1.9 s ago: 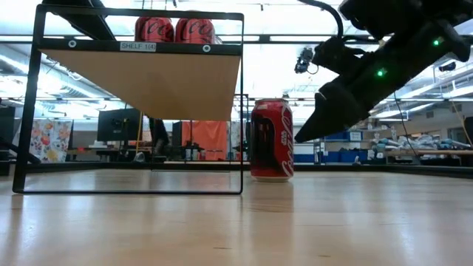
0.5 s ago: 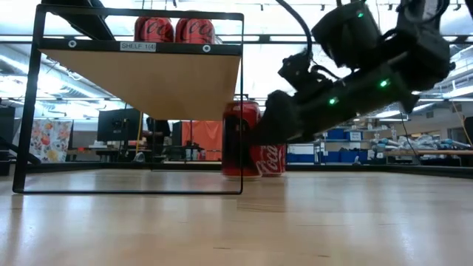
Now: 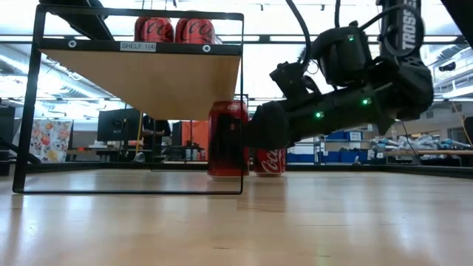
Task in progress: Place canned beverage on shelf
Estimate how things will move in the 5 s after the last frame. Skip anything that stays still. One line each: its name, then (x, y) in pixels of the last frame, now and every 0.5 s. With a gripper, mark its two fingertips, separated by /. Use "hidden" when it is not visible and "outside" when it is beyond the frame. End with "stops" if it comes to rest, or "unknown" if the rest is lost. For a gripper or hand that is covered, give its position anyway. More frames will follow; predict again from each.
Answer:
red soda can with dark graphic: (228, 140) (222, 140) (242, 140) (268, 138) (291, 65) (251, 10) (203, 16) (204, 16) (204, 16) (204, 16) (193, 17)
robot's left gripper: (117, 51)/(109, 43) (117, 51)/(109, 43) (116, 51)/(107, 43) (116, 51)/(107, 43) (109, 52)/(95, 42) (120, 33)/(102, 16) (120, 32)/(102, 15) (120, 32)/(102, 15) (123, 29)/(104, 11) (139, 14)/outside (163, 18)/(152, 2)
robot's right gripper: (223, 138)/(238, 136) (210, 132)/(221, 131) (198, 136)/(209, 134) (241, 136)/(232, 139) (277, 58)/(267, 69) outside/(227, 10) outside/(181, 23) outside/(182, 13) outside outside/(238, 3) (221, 5)/(216, 35)

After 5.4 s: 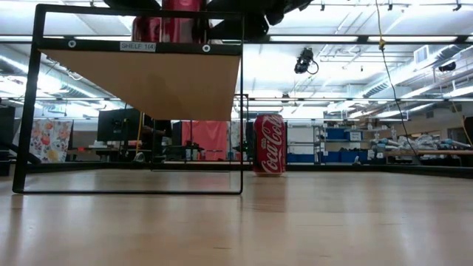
red soda can with dark graphic: (184, 18) (180, 18) (162, 18) (146, 19) (140, 19) (140, 20) (136, 17) stops
robot's left gripper: (157, 9)/outside (128, 12)/outside (118, 13)/outside (110, 23)/(85, 5) (105, 26)/(82, 8) (106, 25)/(83, 7) (111, 23)/(90, 6) (97, 32)/(73, 17) (91, 36)/(68, 25) (95, 37)/(73, 26) (95, 37)/(74, 26)
robot's right gripper: (209, 10)/(209, 35) (208, 2)/(209, 32) outside/(194, 20) outside/(177, 29) (158, 9)/(174, 38) (157, 1)/(172, 32) outside/(166, 25) outside/(202, 25) (258, 75)/(262, 80) (275, 117)/(281, 114) (291, 133)/(301, 129)

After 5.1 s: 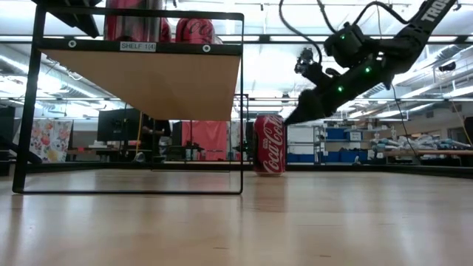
red Coca-Cola can with white lettering: (270, 145) (270, 145) (264, 144) (258, 140) (253, 140) (248, 139) (248, 139) (248, 139) (257, 139) (282, 135) (287, 134)
robot's right gripper: (284, 124)/(295, 123) (269, 136)/(276, 137) (262, 148)/(260, 153) (266, 156)/(257, 164) (275, 169)/(260, 178) (267, 130)/(263, 137) (249, 129)/(246, 135) (225, 140)/(228, 144) (231, 143)/(245, 148) (257, 132)/(278, 138) (253, 100)/(268, 110)

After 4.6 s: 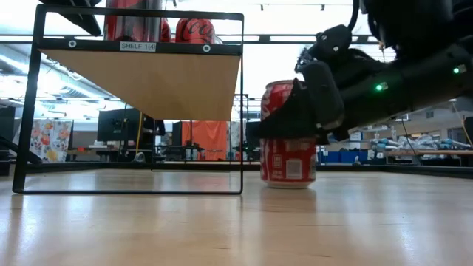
robot's right gripper: (253, 133)/(274, 140) (259, 90)/(271, 102) (272, 71)/(264, 85) (280, 74)/(256, 90) (285, 83)/(262, 96) (269, 91)/(271, 105) (267, 88)/(275, 100) (263, 51)/(261, 67) (295, 67)/(292, 83) (344, 121)/(328, 132) (323, 135)/(311, 146)

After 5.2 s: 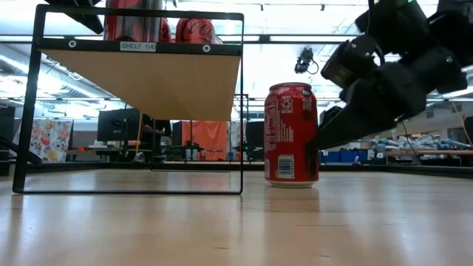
red Coca-Cola can with white lettering: (291, 135) (282, 86) (273, 36) (229, 14) (188, 13) stops
robot's left gripper: (100, 32)/(79, 20) (100, 32)/(80, 20) (100, 32)/(80, 20) (101, 31)/(81, 20) (101, 31)/(81, 20) (101, 32)/(81, 20) (99, 36)/(79, 29) (97, 39)/(81, 32) (112, 28)/(109, 18) (118, 40)/(118, 37) (123, 49)/(123, 49)
robot's right gripper: (310, 144)/(298, 152) (280, 140)/(278, 147) (274, 51)/(275, 66) outside/(222, 19) (176, 14)/(185, 40) outside/(201, 25) outside/(219, 26) outside/(255, 24) outside/(301, 8) outside/(324, 15) (339, 22)/(342, 41)

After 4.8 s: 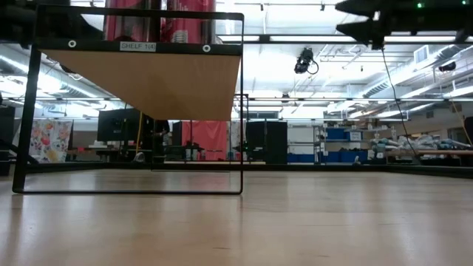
robot's left gripper: (121, 42)/(121, 42) (126, 55)/(126, 55) (128, 61)/(128, 61) (128, 60)/(128, 60) (128, 53)/(128, 52) stops
robot's right gripper: (334, 6)/(335, 27) (354, 17)/(355, 37) (363, 28)/(365, 47) (360, 40)/(361, 59) (356, 60)/(359, 73) (355, 75)/(358, 87) stops

